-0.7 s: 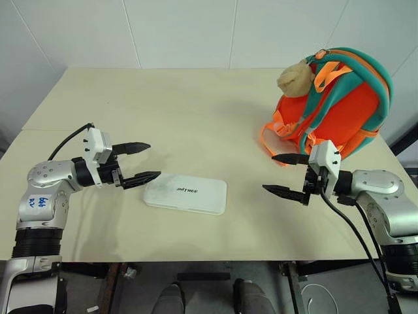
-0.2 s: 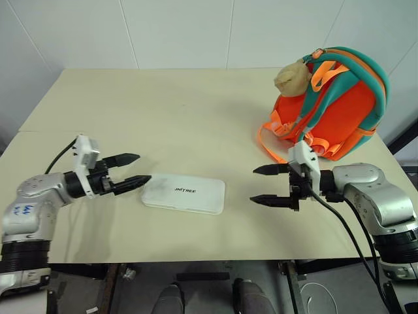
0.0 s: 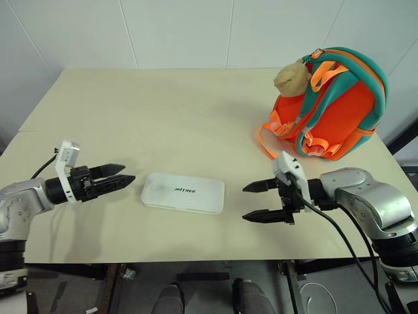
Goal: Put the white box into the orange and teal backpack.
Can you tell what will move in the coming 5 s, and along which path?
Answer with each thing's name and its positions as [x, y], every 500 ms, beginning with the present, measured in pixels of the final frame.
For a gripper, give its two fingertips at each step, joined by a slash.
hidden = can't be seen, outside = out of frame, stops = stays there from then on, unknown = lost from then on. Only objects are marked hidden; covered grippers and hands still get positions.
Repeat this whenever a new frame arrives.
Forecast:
white box: [184, 194] [184, 194] [184, 194] [181, 191] [180, 190] [180, 189] [180, 188] [175, 185] [166, 176] [148, 165] [134, 153]
orange and teal backpack: [333, 105] [333, 105] [333, 105] [333, 105] [333, 105] [333, 105] [333, 105] [331, 104] [317, 102] [277, 123] [240, 154]
beige plush zipper charm: [293, 80] [293, 80] [293, 80] [293, 80] [293, 80] [293, 80] [293, 80] [290, 78] [274, 79] [234, 115] [202, 164]
left gripper: [126, 167]/[136, 177] [135, 178]/[143, 179] [144, 189]/[150, 180] [157, 194]/[163, 184] [164, 196]/[169, 188] [166, 197]/[171, 191] [168, 198]/[172, 194] [166, 197]/[170, 193] [161, 190]/[163, 186] [146, 181]/[147, 176] [132, 171]/[134, 167]
right gripper: [242, 190]/[242, 217] [233, 191]/[230, 215] [225, 193]/[217, 213] [222, 185]/[213, 206] [241, 174]/[229, 194] [274, 159]/[257, 177] [307, 144]/[285, 161] [320, 111]/[294, 124] [284, 97]/[261, 107] [253, 127]/[236, 141] [233, 175]/[227, 201]

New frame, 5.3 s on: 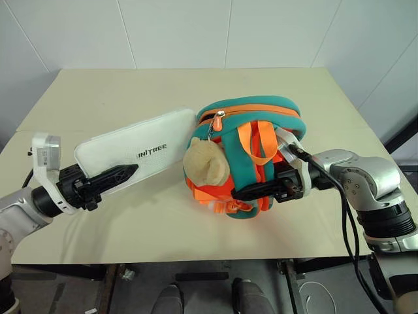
white box: [140, 150] [165, 148] [194, 142] hidden hidden hidden hidden hidden hidden hidden hidden
orange and teal backpack: [243, 153] [236, 155] [232, 154] [230, 155] [228, 155] [227, 155] [225, 155] [219, 152] [204, 153] [213, 153] [223, 153]
beige plush zipper charm: [206, 162] [195, 170] [194, 170] [191, 170] [189, 171] [191, 172] [191, 167] [175, 152] [118, 166] [135, 169] [152, 172]
left gripper: [137, 167]/[139, 166] [157, 154]/[158, 165] [180, 140]/[181, 159] [174, 142]/[174, 169] [168, 145]/[167, 178] [184, 151]/[188, 192] [192, 152]/[196, 177] [167, 138]/[175, 154] [110, 156]/[118, 167] [131, 162]/[138, 173] [153, 168]/[157, 179]
right gripper: [236, 172]/[232, 196] [231, 173]/[225, 196] [227, 173]/[221, 195] [224, 173]/[218, 194] [221, 173]/[215, 192] [218, 173]/[212, 191] [216, 172]/[209, 190] [213, 171]/[206, 190] [211, 171]/[204, 190] [211, 171]/[205, 188] [212, 170]/[206, 186]

